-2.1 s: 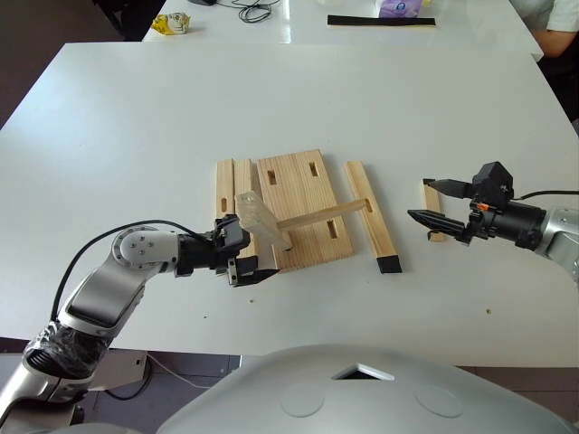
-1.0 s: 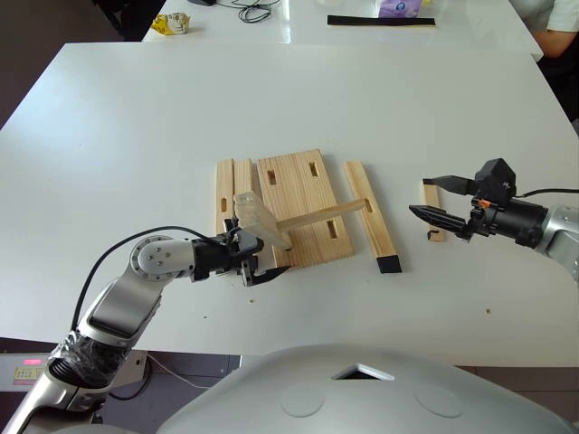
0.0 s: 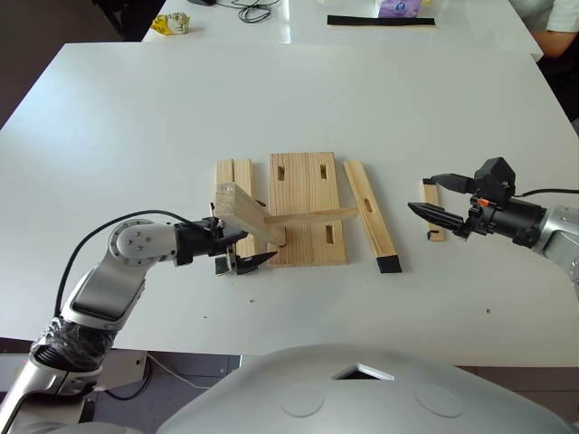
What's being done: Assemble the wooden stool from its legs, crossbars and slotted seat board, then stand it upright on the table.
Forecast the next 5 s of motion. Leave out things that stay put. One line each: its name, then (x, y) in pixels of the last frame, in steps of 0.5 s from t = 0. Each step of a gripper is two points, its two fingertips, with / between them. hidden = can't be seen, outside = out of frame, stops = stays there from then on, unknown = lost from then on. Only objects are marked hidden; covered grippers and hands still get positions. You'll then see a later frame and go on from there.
wooden stool leg: (225, 216) (225, 216) (225, 216) (225, 216) (217, 212) (213, 209) (214, 209) (213, 209) (210, 205) (249, 149) (299, 81)
left gripper: (277, 252)/(266, 204) (227, 231)/(201, 191) (226, 219)/(189, 204) (231, 234)/(193, 222) (220, 235)/(183, 225) (223, 234)/(184, 223) (232, 232)/(196, 224) (224, 231)/(203, 229) (217, 226)/(203, 226) (250, 180)/(234, 172) (292, 124)/(274, 106)
right gripper: (408, 203)/(431, 177) (420, 216)/(445, 191) (421, 213)/(447, 189) (418, 218)/(444, 193) (417, 219)/(443, 194) (417, 219)/(443, 194) (414, 217)/(440, 193) (414, 216)/(440, 192) (416, 212)/(441, 189) (404, 174)/(426, 150) (388, 126)/(406, 102)

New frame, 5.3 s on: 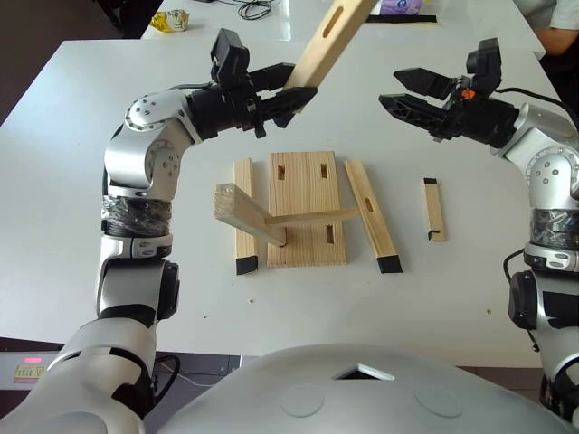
wooden stool leg: (329, 41) (352, 59) (375, 78) (380, 83) (382, 86) (383, 88) (383, 90) (398, 125) (415, 168) (413, 192) (398, 203)
left gripper: (318, 90)/(298, 66) (321, 116)/(305, 90) (324, 142)/(312, 115) (326, 150)/(315, 122) (327, 154)/(317, 126) (324, 150)/(313, 118) (316, 136)/(300, 96) (286, 178)/(272, 133) (251, 235)/(239, 186) (245, 251)/(235, 201) (258, 240)/(250, 191)
right gripper: (379, 98)/(394, 73) (374, 101)/(383, 66) (368, 104)/(373, 59) (365, 105)/(368, 64) (363, 106)/(365, 72) (363, 107)/(365, 77) (364, 110)/(369, 82) (379, 145)/(384, 117) (396, 189)/(400, 159) (395, 212)/(398, 182) (381, 222)/(384, 192)

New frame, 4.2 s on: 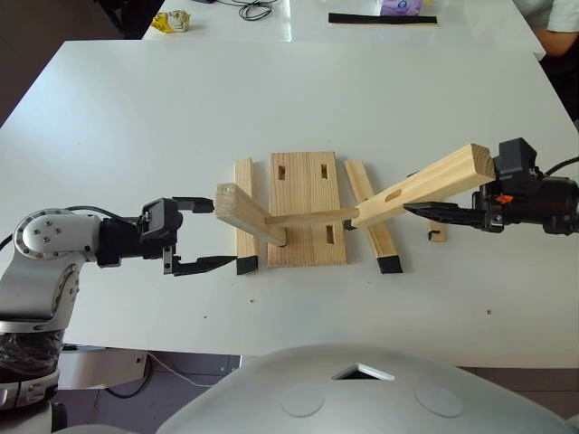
slotted wooden seat board: (305, 209) (305, 209) (303, 208) (301, 207) (302, 207) (305, 209) (302, 207) (299, 205) (293, 202) (288, 202) (288, 204)
wooden stool leg: (248, 215) (248, 215) (244, 213) (238, 211) (239, 211) (243, 211) (242, 209) (239, 207) (231, 207) (225, 206) (224, 210)
wooden crossbar: (312, 217) (312, 217) (309, 216) (305, 215) (306, 215) (310, 215) (307, 212) (304, 208) (296, 207) (290, 206) (288, 209)
wooden stool leg: (422, 185) (407, 196) (394, 202) (388, 202) (389, 204) (388, 204) (382, 199) (376, 192) (368, 191) (361, 192) (360, 196)
left gripper: (237, 258)/(226, 207) (250, 246)/(241, 197) (261, 238)/(253, 189) (266, 234)/(258, 185) (269, 232)/(261, 183) (274, 230)/(265, 180) (273, 229)/(263, 180) (271, 227)/(260, 179) (258, 227)/(252, 178) (232, 243)/(226, 190) (238, 224)/(227, 169)
right gripper: (404, 206)/(407, 176) (389, 216)/(392, 186) (377, 221)/(381, 191) (372, 222)/(377, 191) (373, 224)/(378, 193) (373, 224)/(373, 193) (368, 218)/(368, 189) (363, 211)/(364, 183) (354, 210)/(357, 182) (348, 212)/(349, 183) (347, 216)/(346, 187)

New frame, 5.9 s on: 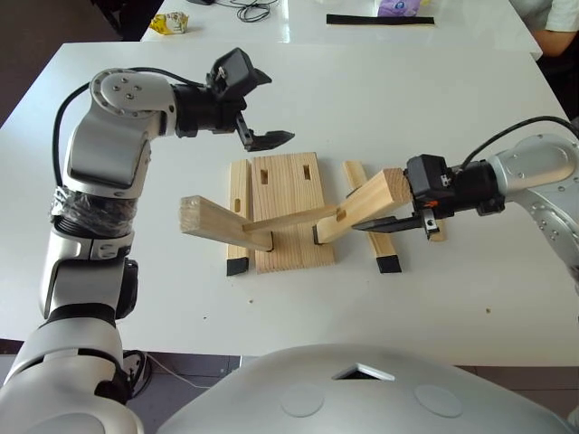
wooden stool leg: (224, 224) (224, 226) (223, 227) (228, 230) (233, 233) (238, 236) (238, 234) (238, 232) (233, 227) (229, 222) (229, 221)
wooden crossbar: (290, 219) (291, 221) (289, 221) (294, 224) (299, 227) (304, 231) (304, 230) (305, 230) (300, 227) (295, 224) (296, 224)
left gripper: (295, 135)/(272, 80) (314, 186)/(303, 129) (308, 210)/(302, 153) (282, 194)/(270, 139) (256, 179)/(237, 124) (230, 164)/(204, 110) (245, 189)/(218, 139) (260, 214)/(231, 168) (268, 214)/(240, 170) (270, 203)/(243, 160) (258, 186)/(227, 143)
right gripper: (351, 227)/(346, 196) (352, 224)/(346, 194) (349, 222)/(344, 193) (352, 226)/(347, 196) (355, 230)/(351, 198) (358, 233)/(355, 201) (359, 234)/(356, 202) (359, 235)/(357, 204) (353, 235)/(353, 205) (348, 236)/(349, 209) (359, 243)/(360, 233)

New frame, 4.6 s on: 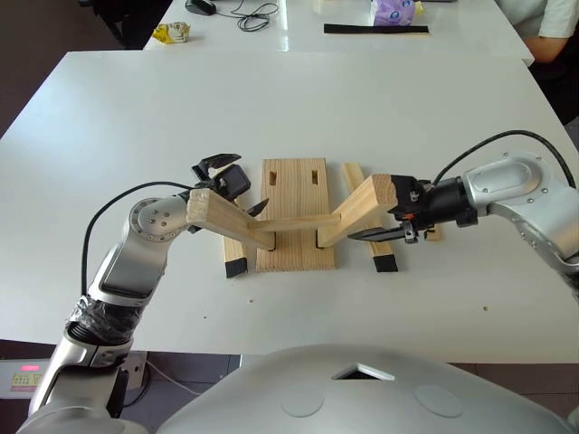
slotted wooden seat board: (295, 214) (297, 212) (297, 212) (297, 212) (296, 212) (294, 212) (292, 211) (293, 206) (297, 197) stops
wooden stool leg: (228, 221) (229, 221) (229, 221) (229, 221) (227, 220) (225, 218) (223, 217) (229, 208) (242, 193) stops
wooden crossbar: (295, 223) (296, 224) (296, 224) (296, 224) (294, 223) (292, 222) (290, 220) (293, 211) (301, 196) stops
wooden stool leg: (358, 211) (363, 212) (363, 212) (363, 212) (361, 211) (357, 210) (354, 208) (355, 197) (359, 178) stops
left gripper: (269, 199)/(242, 156) (255, 183)/(223, 140) (193, 75)/(122, 42) (216, 92)/(154, 56) (221, 123)/(161, 82) (213, 163)/(150, 116) (205, 204)/(140, 149) (218, 197)/(156, 147) (246, 159)/(189, 120) (233, 184)/(184, 138) (220, 177)/(166, 131)
right gripper: (347, 236)/(349, 210) (362, 245)/(363, 239) (441, 120)/(447, 113) (409, 43)/(417, 34) (404, 46)/(413, 37) (417, 100)/(427, 94) (431, 155)/(440, 152) (406, 175)/(414, 172) (355, 171)/(362, 167) (385, 159)/(393, 155) outside

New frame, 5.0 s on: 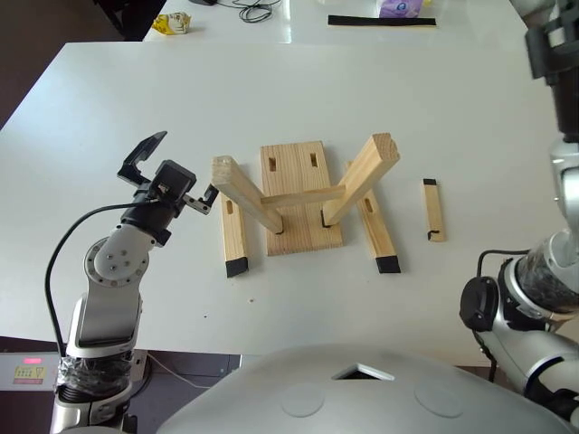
wooden stool leg: (232, 219) (232, 219) (232, 219) (232, 219) (232, 219) (232, 219) (230, 219) (213, 219) (198, 212) stops
wooden stool leg: (372, 216) (372, 216) (372, 216) (372, 216) (372, 216) (372, 216) (378, 217) (403, 219) stops
left gripper: (220, 177)/(166, 131) (233, 160)/(182, 121) (234, 164)/(182, 127) (237, 158)/(186, 119) (236, 185)/(190, 141) (233, 200)/(190, 165) (235, 206)/(195, 173) (221, 201)/(178, 173) (209, 193)/(164, 177) (243, 187)/(211, 167) (277, 181)/(257, 156)
right gripper: outside (344, 119)/(351, 113) outside (364, 89)/(372, 85) (412, 122)/(418, 118) (369, 170)/(375, 166) (358, 200)/(364, 195) (383, 199)/(389, 195) (381, 201)/(387, 198) (352, 213)/(358, 209) (323, 225)/(329, 219)

